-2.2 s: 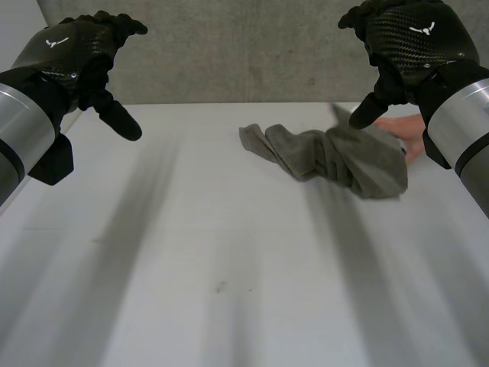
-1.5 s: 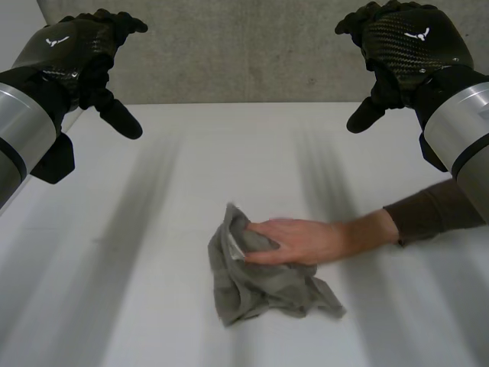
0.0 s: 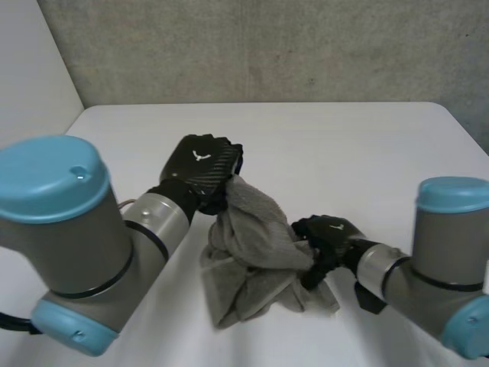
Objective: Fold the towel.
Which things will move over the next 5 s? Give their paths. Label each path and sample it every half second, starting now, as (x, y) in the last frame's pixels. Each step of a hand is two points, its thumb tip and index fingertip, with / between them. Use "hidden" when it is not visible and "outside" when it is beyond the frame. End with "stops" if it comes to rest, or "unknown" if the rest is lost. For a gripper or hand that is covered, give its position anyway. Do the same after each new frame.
grey towel: (258, 260) (244, 247) (230, 233) (220, 227) (218, 229) (213, 228) (199, 218) (188, 205) stops
left robot hand: (223, 205)/(239, 171) (168, 216)/(187, 170) (113, 228)/(135, 169) (125, 222)/(150, 163) (197, 209)/(220, 171) (189, 208)/(206, 186) (153, 168)/(168, 149) (127, 145)/(142, 125) (119, 141)/(133, 120) stops
right robot hand: (306, 284)/(294, 235) (316, 264)/(301, 212) (325, 244)/(308, 190) (328, 239)/(309, 182) (325, 250)/(306, 192) (328, 247)/(310, 187) (311, 240)/(297, 179) (305, 221)/(298, 182) (312, 247)/(303, 207) (311, 267)/(300, 223) (309, 277)/(297, 233)

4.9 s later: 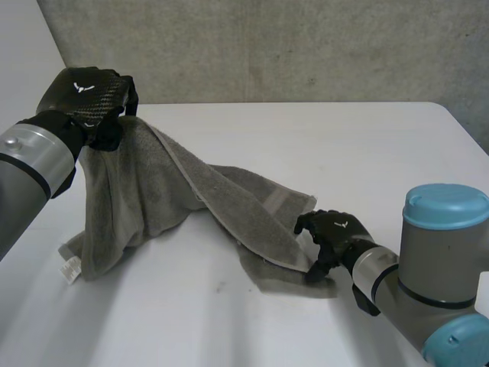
grey towel: (187, 208) (187, 209) (214, 184) (222, 223) (227, 88) (235, 127) (243, 193) (242, 195) (242, 197) (242, 205) (246, 227)
left robot hand: (118, 137)/(131, 117) (119, 139)/(132, 120) (112, 144)/(124, 126) (130, 198)/(141, 183) (95, 101)/(104, 76) (112, 160)/(130, 117) (131, 240)/(159, 184) (117, 247)/(138, 214) (123, 247)/(137, 231) (98, 250)/(115, 232) (115, 245)/(131, 228)
right robot hand: (309, 279)/(296, 232) (308, 268)/(300, 238) (370, 127)/(361, 107) (371, 170)/(355, 155) (371, 93)/(358, 69) (379, 153)/(366, 129) (384, 229)/(372, 208) (379, 234)/(366, 212) (380, 242)/(367, 219) (390, 255)/(372, 233) (384, 242)/(364, 224)

